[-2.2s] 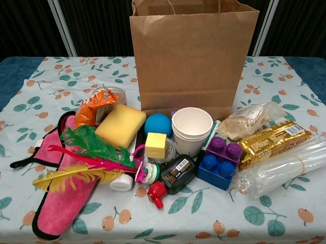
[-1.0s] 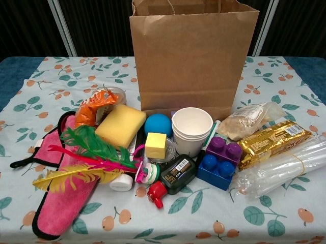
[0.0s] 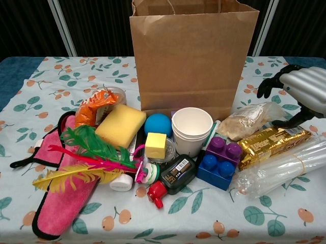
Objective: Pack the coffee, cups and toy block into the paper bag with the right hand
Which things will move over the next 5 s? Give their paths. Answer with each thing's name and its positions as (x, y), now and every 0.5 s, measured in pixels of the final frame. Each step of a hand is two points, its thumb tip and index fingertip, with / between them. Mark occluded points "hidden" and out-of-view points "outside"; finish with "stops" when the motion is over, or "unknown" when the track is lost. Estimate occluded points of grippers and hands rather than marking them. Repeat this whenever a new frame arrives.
clear packet with beige contents: (250, 120) (248, 118) (261, 97) (283, 71) hidden hidden (183, 2) hidden hidden hidden hidden
brown paper bag: (191, 58) (190, 58) (189, 57) (188, 56) (188, 56) (188, 56) (191, 55) (196, 52) (196, 57) stops
right robot hand: (274, 123)/(259, 96) (261, 118)/(253, 101) (277, 95)/(277, 80) (304, 70)/(312, 52) outside outside outside outside outside (325, 130)/(302, 96) (310, 138)/(279, 103)

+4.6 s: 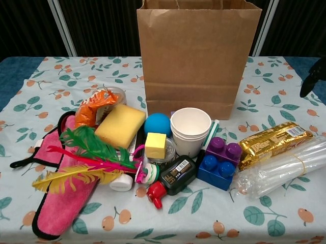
gold foil coffee packet: (274, 144) (274, 144) (274, 144) (270, 144) (269, 121) hidden hidden hidden (205, 2) hidden hidden
right robot hand: (325, 130)/(302, 96) (306, 140)/(274, 105) (295, 147)/(263, 115) (285, 146)/(262, 127) (287, 125)/(270, 106) outside outside outside outside outside outside

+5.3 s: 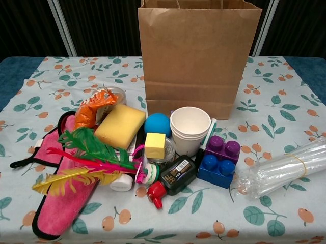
clear plastic bundle with rubber band: (286, 169) (286, 170) (282, 172) (281, 172) (292, 128) (296, 21) hidden hidden (204, 2) (202, 4) (193, 5)
right robot hand: outside (325, 191)/(294, 155) (307, 183)/(275, 145) (293, 181)/(272, 159) (301, 163)/(289, 141) outside outside outside outside outside outside

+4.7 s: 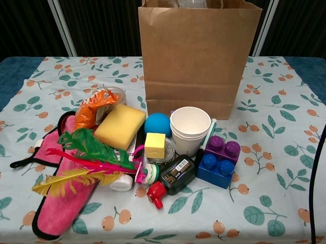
stack of white paper cups: (190, 131) (190, 131) (190, 131) (190, 131) (190, 131) (190, 131) (189, 127) (183, 101) (174, 66) hidden hidden
right robot hand: outside outside outside (278, 147)/(250, 97) (241, 146)/(214, 94) (199, 150)/(178, 101) (193, 143)/(177, 102) (184, 118)/(168, 75) (175, 87)/(156, 33) outside outside

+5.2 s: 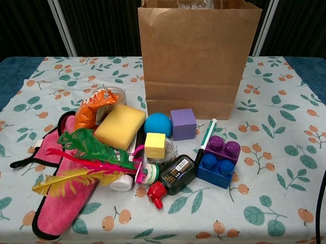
blue and purple toy block: (219, 162) (219, 162) (219, 162) (219, 162) (219, 162) (219, 162) (219, 162) (219, 162) (218, 161) (219, 156) (226, 114)
right robot hand: outside outside outside outside outside (304, 117)/(295, 69) (266, 149)/(258, 101) (241, 173)/(234, 125) (223, 180)/(218, 134) (218, 174)/(221, 132) (223, 132)/(229, 92)

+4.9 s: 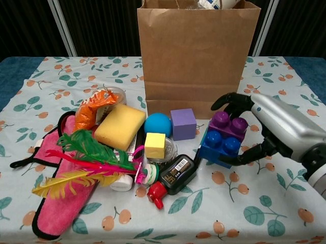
blue and purple toy block: (223, 140) (235, 13) hidden hidden hidden hidden hidden hidden hidden hidden hidden
right robot hand: (220, 158)/(226, 115) (235, 29)/(243, 0) outside outside outside outside outside (317, 83)/(321, 33) (225, 137)/(216, 100) (179, 153)/(173, 114) (159, 159)/(156, 124)

